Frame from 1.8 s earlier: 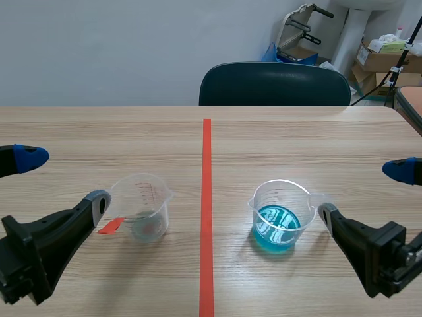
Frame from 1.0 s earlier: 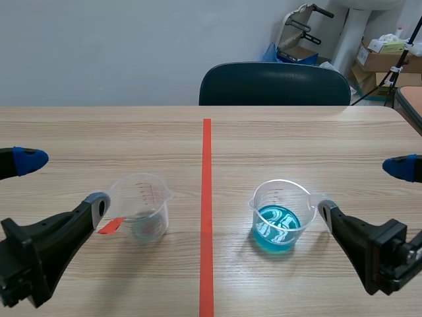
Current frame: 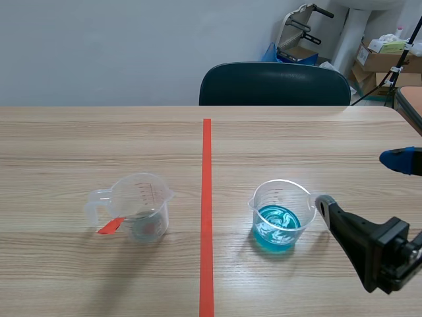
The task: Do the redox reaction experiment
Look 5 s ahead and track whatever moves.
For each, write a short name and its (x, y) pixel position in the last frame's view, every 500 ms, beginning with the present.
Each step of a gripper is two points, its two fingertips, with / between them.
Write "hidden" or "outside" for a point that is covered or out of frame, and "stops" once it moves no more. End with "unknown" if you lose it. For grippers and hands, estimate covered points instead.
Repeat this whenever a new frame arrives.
metal strip with red handle: (124, 223) (124, 223) (124, 223) (124, 223) (124, 223) (124, 223) hidden hidden hidden (100, 123) (96, 110)
robot's right gripper: (330, 197)/(390, 160) (311, 189)/(365, 138) (249, 212)/(288, 137) (182, 245)/(211, 148) (125, 251)/(151, 165) (103, 233)/(125, 160) (113, 204)/(118, 187) (116, 195)/(117, 193) (93, 140)/(94, 139) (73, 69)/(74, 67) (70, 54)/(71, 52)

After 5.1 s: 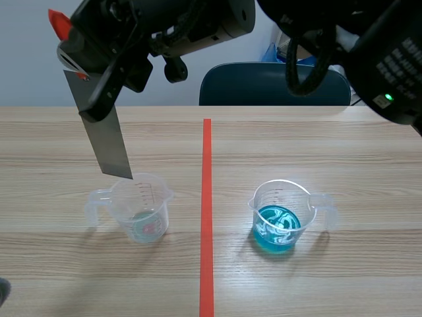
metal strip with red handle: (95, 108) (96, 107) (96, 107) (96, 107) (95, 107) (95, 106) (94, 106) (95, 106) (134, 93) (215, 95) (272, 132)
robot's right gripper: (69, 54)/(71, 52) (69, 54)/(71, 52) (69, 54)/(71, 52) (69, 54)/(71, 52) (69, 54)/(71, 52) (69, 53)/(70, 51) (66, 51)/(68, 49) (66, 50)/(67, 48) (118, 42)/(119, 41) (213, 49)/(213, 47) (272, 86)/(273, 85)

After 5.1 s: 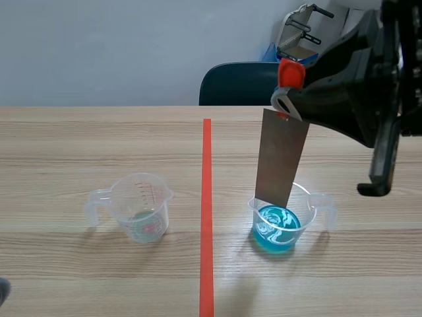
metal strip with red handle: (282, 141) (309, 133) stops
robot's left gripper: outside outside outside outside outside outside outside outside outside outside outside/(39, 235)
robot's right gripper: (281, 98)/(282, 96) (310, 90)/(311, 88) stops

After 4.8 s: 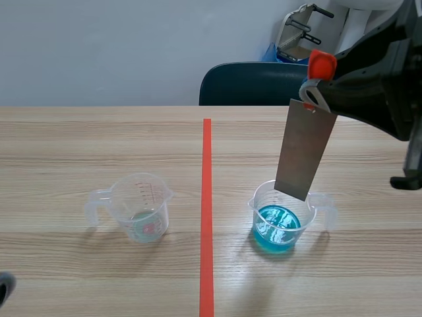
robot's left gripper: outside/(0, 271) (70, 184)/(85, 192) (171, 180)/(171, 180) (226, 180)/(226, 180) (261, 188)/(261, 188) (260, 189)/(260, 189) (223, 193)/(223, 193) (177, 217)/(202, 241) (165, 213)/(217, 266) stops

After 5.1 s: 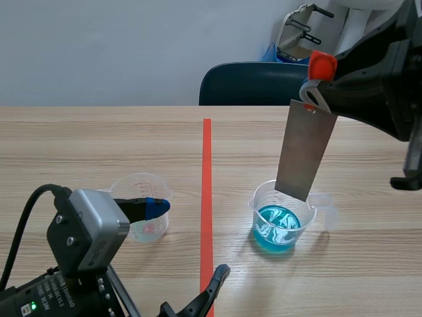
metal strip with red handle: (308, 135) (308, 135) (308, 135) (308, 135) (308, 135) (308, 135) (303, 152) (297, 174) (291, 195) (289, 201) (288, 202)
robot's right gripper: (310, 90)/(311, 88) (310, 90)/(311, 88) (310, 90)/(311, 88) (310, 90)/(311, 88) (310, 90)/(311, 88) (310, 90)/(311, 88) (307, 98)/(308, 96) (302, 128)/(302, 127) (295, 167)/(295, 165) (290, 177)/(291, 175) (289, 175)/(289, 173)

